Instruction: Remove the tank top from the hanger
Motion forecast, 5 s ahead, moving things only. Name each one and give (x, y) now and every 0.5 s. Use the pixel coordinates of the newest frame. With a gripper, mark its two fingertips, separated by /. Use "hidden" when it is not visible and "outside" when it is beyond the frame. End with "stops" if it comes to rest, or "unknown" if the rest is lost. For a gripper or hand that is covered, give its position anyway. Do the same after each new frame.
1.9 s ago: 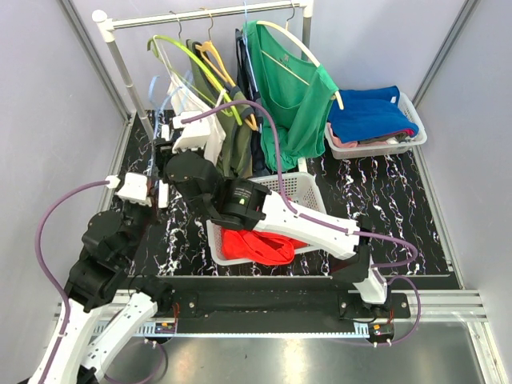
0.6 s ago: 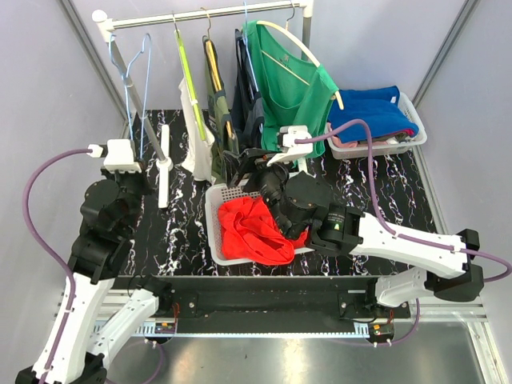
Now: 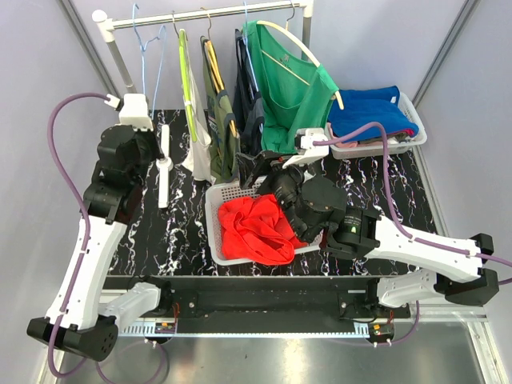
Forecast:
white tank top: (198, 140) (198, 140) (198, 135) (197, 134) (199, 135) (200, 136) (199, 136) (199, 137) (200, 137) (206, 137) (224, 135)
lime green hanger: (187, 82) (190, 82) (192, 82) (194, 80) (194, 78) (194, 78) (192, 80) (193, 80) (193, 80) (201, 77) (225, 68)
light blue wire hanger: (150, 68) (156, 72) (155, 75) (154, 79) stops
robot's left gripper: (151, 133)/(151, 133) (155, 131)/(155, 131) (154, 133)/(155, 133) (137, 136)/(169, 132) (122, 134)/(160, 137) (117, 141)/(156, 146) (118, 142)/(157, 147) (117, 143)/(156, 147) (117, 143)/(156, 148) (119, 149)/(157, 153) (118, 149)/(156, 153)
robot's right gripper: (238, 154)/(265, 152) (243, 156)/(270, 154) (245, 158)/(271, 157) (215, 139)/(244, 135) (183, 80)/(211, 75) (191, 96)/(213, 90) (189, 102)/(210, 96) (197, 104)/(200, 103) (196, 104)/(198, 103) (200, 83)/(203, 82) (202, 87)/(205, 87)

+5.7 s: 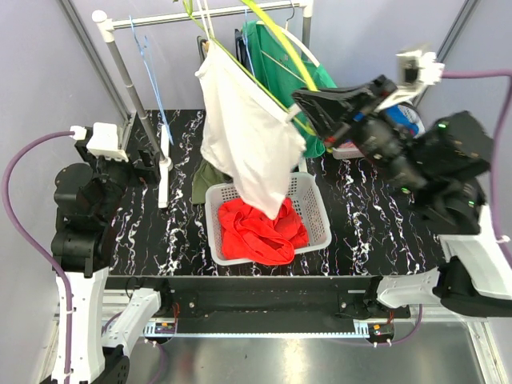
white tank top: (248, 132) (259, 166) (253, 203) (256, 213) (253, 215) (255, 218) (251, 221) (245, 215) (242, 211) stops
lime green hanger: (258, 56) (239, 107) (254, 168) (248, 186) (242, 195) (243, 200) (242, 196) (232, 176) (226, 165) stops
robot's left gripper: (120, 148)/(158, 151) (130, 141)/(167, 152) (159, 145)/(189, 175) (181, 140)/(202, 174) (201, 166)/(208, 205) (204, 177)/(206, 191) (202, 174)/(203, 178) (192, 162)/(193, 165) (186, 153)/(188, 155) (184, 155)/(186, 158) (184, 158)/(186, 160)
robot's right gripper: (296, 90)/(298, 88) (284, 136)/(286, 134) (286, 184)/(287, 182) (287, 202)/(288, 200) (278, 207)/(279, 205) (298, 213)/(298, 210) (295, 197)/(298, 192) (291, 167)/(318, 154) (299, 170)/(319, 161) (261, 173)/(276, 166) (261, 166)/(275, 160)

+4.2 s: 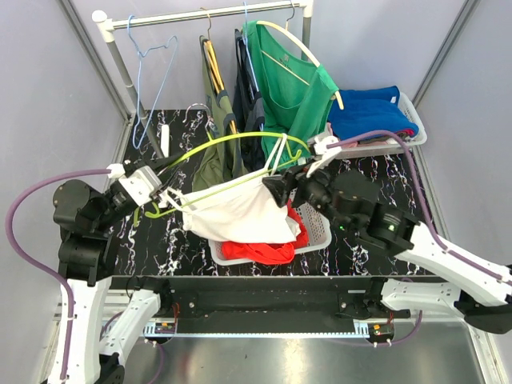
white tank top: (242, 210) (242, 210) (242, 210) (242, 210) (242, 210) (247, 206) (258, 197) (255, 205) (251, 213) (255, 211) (236, 216)
lime green hanger: (226, 164) (225, 166) (224, 167) (224, 168) (224, 169) (225, 170) (226, 171) (227, 173) (229, 172) (242, 155) (245, 146)
robot's left gripper: (185, 154)/(187, 157) (185, 156)/(187, 159) (184, 158)/(186, 161) (184, 158)/(186, 161) (185, 160)/(187, 162) (184, 161)/(186, 164) (185, 162)/(187, 164) (186, 163)/(188, 166) (185, 163)/(187, 166) (192, 139)/(194, 141) (194, 135)/(195, 137)
robot's right gripper: (264, 179)/(281, 170) (261, 168)/(274, 161) (272, 166)/(288, 159) (271, 168)/(289, 161) (266, 164)/(277, 161) (290, 157)/(290, 157) (329, 148)/(329, 148) (330, 152)/(330, 152) (311, 171)/(336, 172) (334, 177)/(361, 166) (310, 187)/(338, 172)

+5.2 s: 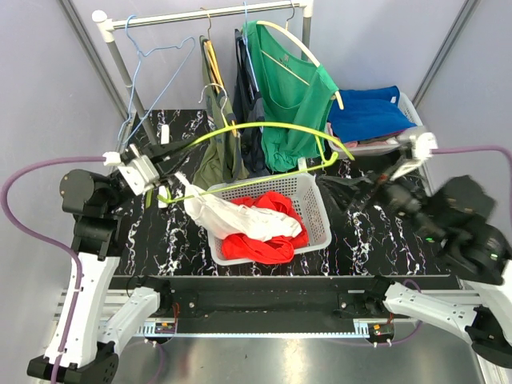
white tank top: (238, 218) (245, 226) (246, 226) (243, 226) (245, 224) (248, 222) (250, 222) stops
lime green hanger: (249, 151) (259, 180) (261, 185) (261, 190) (273, 187) (287, 182) (295, 180) (302, 178) (307, 179) stops
robot's left gripper: (199, 139)/(200, 141) (222, 162)/(223, 164) (229, 167)/(229, 169) (225, 171)/(226, 173) (230, 173)/(231, 175) (216, 161)/(227, 183) (221, 191)/(227, 206) (237, 199)/(241, 211) (234, 190)/(238, 201) (233, 191)/(240, 211) (235, 198)/(235, 198)
robot's right gripper: (321, 176)/(348, 156) (345, 191)/(367, 157) (293, 198)/(313, 168) (291, 204)/(306, 179) (303, 205)/(304, 203) (330, 190)/(331, 189) (346, 186)/(347, 185) (348, 186)/(349, 184) (349, 188)/(350, 187) stops

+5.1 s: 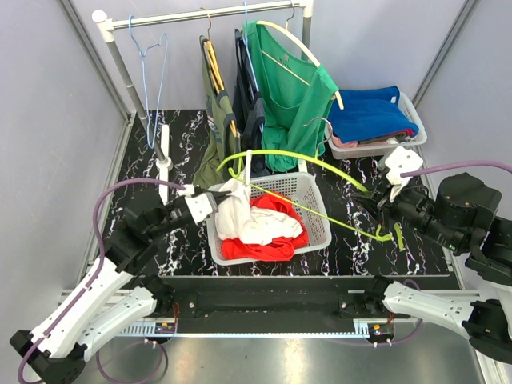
white tank top: (251, 219) (248, 213) (248, 210) (257, 215) (260, 221) (258, 228) stops
lime green hanger: (310, 183) (331, 182) (354, 175) (349, 162) (318, 162) (316, 158) (316, 155) (275, 141) (211, 113) (207, 97) (209, 89)
robot's left gripper: (230, 193)/(230, 193) (207, 170)/(207, 170) (228, 175)/(228, 175) (259, 180)/(266, 214) (240, 169)/(247, 208) (250, 177)/(251, 213) (260, 182)/(253, 216) (196, 138)/(215, 181) (146, 109)/(187, 140) (126, 114)/(171, 142) (122, 114)/(167, 140)
robot's right gripper: (353, 192)/(354, 190) (367, 199)/(368, 198) (402, 191)/(404, 190) (393, 184)/(395, 183) (359, 180)/(360, 179) (347, 172)/(349, 171) (365, 173)/(366, 172) (327, 157)/(328, 156) (240, 118)/(241, 117) (234, 130)/(236, 129) (251, 108)/(253, 107)

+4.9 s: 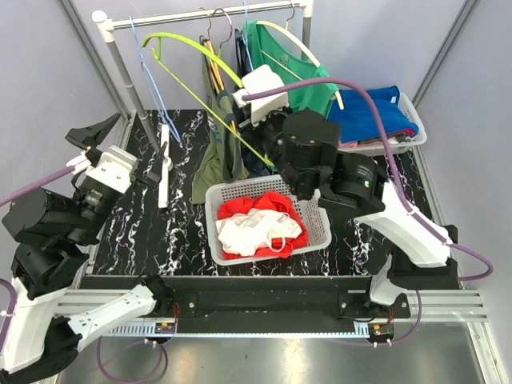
lime green hanger: (210, 88) (203, 94) (197, 102) (195, 101) (193, 99) (201, 89) (202, 85) (199, 84) (202, 92) (207, 115) (212, 139)
robot's left gripper: (122, 114)/(167, 140) (115, 116)/(162, 142) (110, 118)/(158, 143) (113, 119)/(159, 144) (110, 121)/(158, 145) (110, 122)/(157, 147) (114, 124)/(160, 149) (138, 144)/(177, 168) (165, 153)/(197, 178) (139, 130)/(180, 160) (182, 124)/(209, 157)
robot's right gripper: (256, 108)/(258, 107) (229, 118)/(231, 117) (230, 117)/(232, 116) (265, 99)/(267, 98) (226, 116)/(227, 115) (241, 112)/(242, 111) (228, 99)/(230, 98) (222, 95)/(224, 94) (228, 117)/(230, 117) (244, 160)/(246, 159) (264, 162)/(265, 161)

